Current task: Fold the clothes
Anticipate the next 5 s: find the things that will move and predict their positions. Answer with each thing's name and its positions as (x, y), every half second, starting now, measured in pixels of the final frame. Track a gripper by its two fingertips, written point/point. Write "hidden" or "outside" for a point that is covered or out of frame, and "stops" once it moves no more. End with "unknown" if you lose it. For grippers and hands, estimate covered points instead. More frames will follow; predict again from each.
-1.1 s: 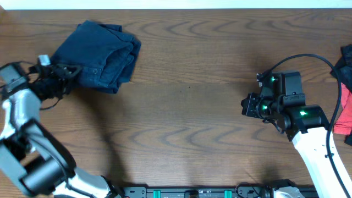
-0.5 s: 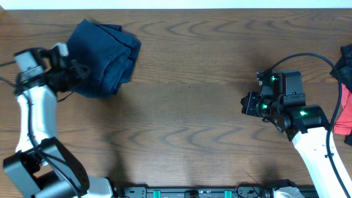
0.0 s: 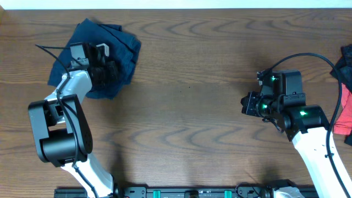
robot's left gripper: (117, 70)/(118, 70) (104, 57)/(109, 56) (75, 111)/(110, 109) (68, 114)/(105, 110) (68, 114)/(105, 110) (68, 114)/(105, 110) (68, 114)/(105, 110) (68, 114)/(105, 110) (68, 114)/(105, 110) (65, 101)/(102, 99) (77, 107)/(112, 107)
robot's right gripper: (242, 101)/(242, 101) (241, 94)/(241, 94) (241, 89)/(270, 78) (242, 97)/(271, 87) (247, 88)/(280, 75) (239, 120)/(268, 107) (234, 124)/(261, 112) stops

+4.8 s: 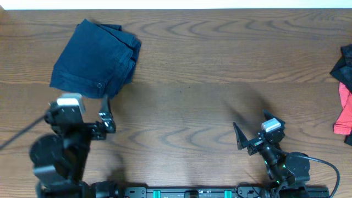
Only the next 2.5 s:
robot's left gripper: (73, 99)/(108, 98) (82, 113)/(115, 113) (98, 112)/(127, 114) stops

